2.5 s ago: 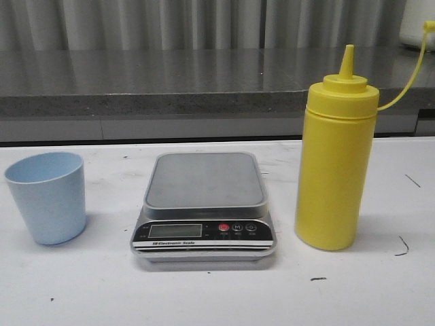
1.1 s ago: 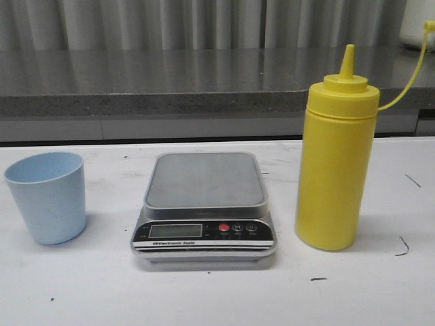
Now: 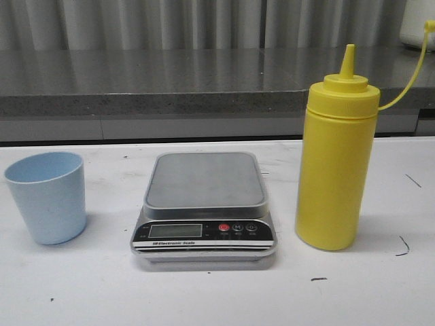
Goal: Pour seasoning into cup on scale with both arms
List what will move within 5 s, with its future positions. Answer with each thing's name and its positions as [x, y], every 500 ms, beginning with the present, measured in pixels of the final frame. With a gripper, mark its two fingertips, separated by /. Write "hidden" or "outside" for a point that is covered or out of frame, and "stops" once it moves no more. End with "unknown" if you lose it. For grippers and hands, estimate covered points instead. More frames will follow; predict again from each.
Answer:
light blue plastic cup: [49, 196] [49, 196] [49, 196] [49, 196] [48, 195] [55, 171] [158, 116] [194, 134] [194, 142] stops
robot's left gripper: outside outside outside outside/[24, 168] [15, 189]/[35, 191] [32, 170]/[34, 170] [145, 90]/[147, 91] [178, 130]/[180, 131] [169, 128]/[191, 133] [131, 39]/[157, 41] outside

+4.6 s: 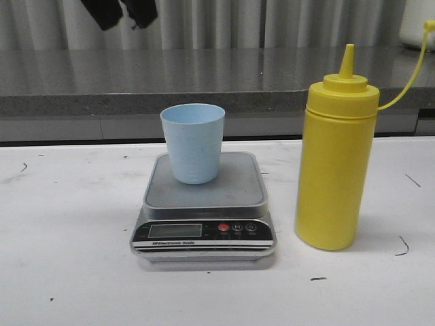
yellow squeeze bottle: [336, 159] [336, 159] [336, 159] [336, 159] [336, 159] [336, 159] [336, 159] [336, 159] [336, 159] [341, 143] [351, 105]
robot's left gripper: [112, 20]/[139, 21] outside outside stops
robot's right gripper: outside outside outside outside outside outside [352, 162]/[405, 150] [310, 152]/[358, 142] [291, 172]/[337, 163] [288, 172]/[326, 165] [295, 123]/[335, 115]

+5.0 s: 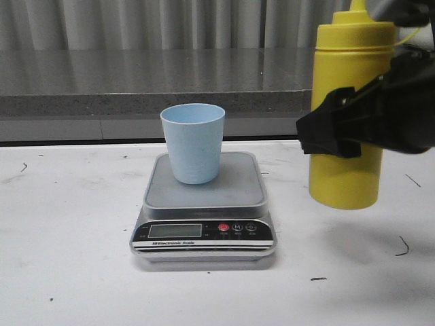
yellow squeeze bottle: [350, 109] [362, 31] [334, 61] [324, 76] [316, 67] [307, 41] [331, 60] [413, 21] [370, 76] [345, 98] [341, 120]
robot's right gripper: [295, 123]/[335, 116] [320, 49]/[349, 26] [318, 93]/[323, 58] [319, 101]/[310, 65] [306, 77]/[295, 41] [306, 63]/[292, 27] [324, 88]/[329, 50] [369, 47]/[406, 25] [321, 101]/[358, 88] [301, 116]/[334, 108] [301, 134]/[333, 127]

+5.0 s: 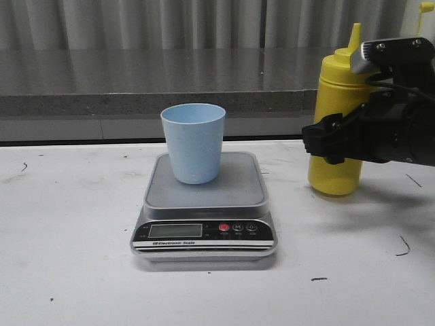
yellow squeeze bottle: [341, 120] [340, 126] [340, 130] stops
robot's right gripper: [301, 134]/[333, 127] [299, 143]/[332, 136] [312, 160]/[352, 151] [423, 168]/outside outside outside stops

